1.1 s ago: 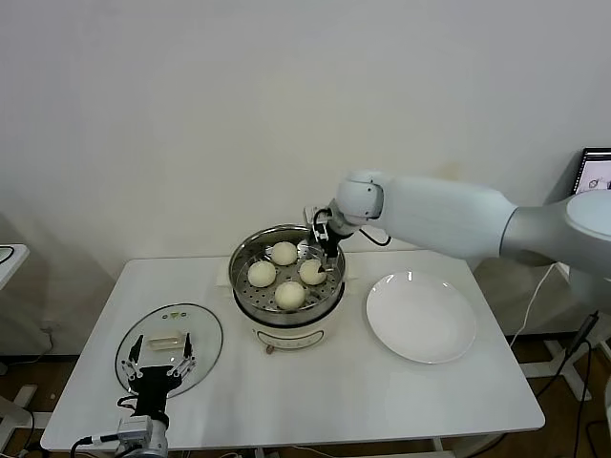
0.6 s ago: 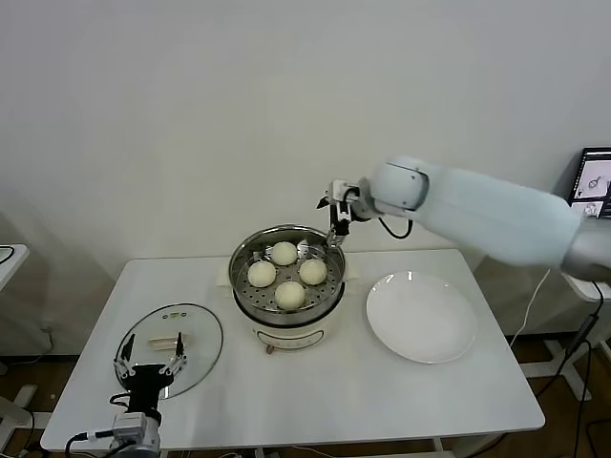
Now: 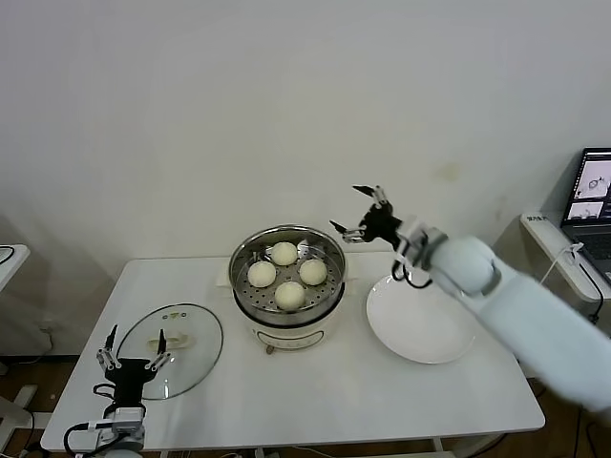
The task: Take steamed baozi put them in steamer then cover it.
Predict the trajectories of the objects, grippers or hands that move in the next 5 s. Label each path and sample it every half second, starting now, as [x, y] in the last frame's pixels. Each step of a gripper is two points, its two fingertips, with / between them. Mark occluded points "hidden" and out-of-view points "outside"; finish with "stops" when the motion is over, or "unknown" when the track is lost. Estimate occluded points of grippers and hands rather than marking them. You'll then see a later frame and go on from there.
glass lid with cream handle: [169, 351] [169, 351] [169, 351] [169, 351] [169, 351] [169, 351] [165, 347] [155, 312] [170, 272] [208, 263] [253, 262]
robot's left gripper: [115, 327]/[160, 330] [126, 327]/[162, 340] [144, 327]/[166, 349] [146, 322]/[162, 344] [153, 313]/[168, 335] [162, 316]/[169, 329] [166, 322]/[167, 323] [152, 285]/[153, 287] [156, 237]/[157, 239] [209, 219]/[211, 221] [258, 225]/[258, 227]
robot's right gripper: [357, 189]/[332, 221] [446, 226]/[407, 240] [506, 296]/[465, 300] [519, 318]/[478, 319] [522, 325]/[481, 325] [523, 324]/[482, 323] [528, 320]/[486, 319] [525, 329]/[483, 329] [515, 332]/[472, 332] [500, 332]/[458, 333] [491, 331]/[449, 332]

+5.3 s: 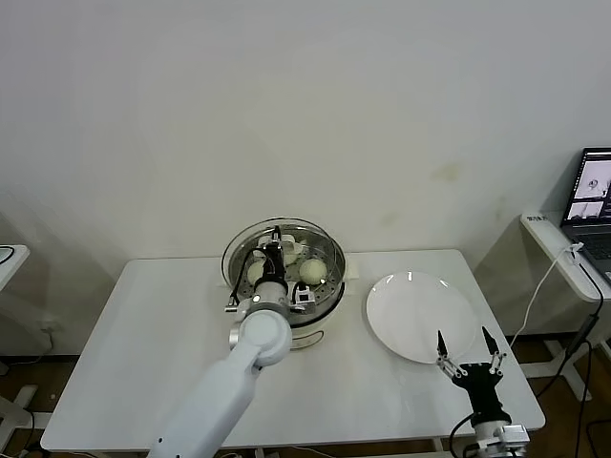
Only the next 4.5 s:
robot's left gripper: [277, 228]/[278, 230] [289, 230]/[289, 233] [289, 234]/[289, 237] [291, 236]/[291, 239] [290, 226]/[291, 245] [285, 227]/[288, 255] [269, 234]/[278, 263] [197, 283]/[232, 306] [140, 342]/[185, 346] [116, 372]/[162, 370]
robot's right gripper: [487, 332]/[445, 333] [481, 332]/[440, 334] [478, 332]/[437, 334] [475, 331]/[434, 333] [472, 330]/[431, 333] [469, 330]/[428, 333] [474, 331]/[433, 334] [480, 334]/[439, 337] [465, 346]/[426, 350] [451, 358]/[413, 362]

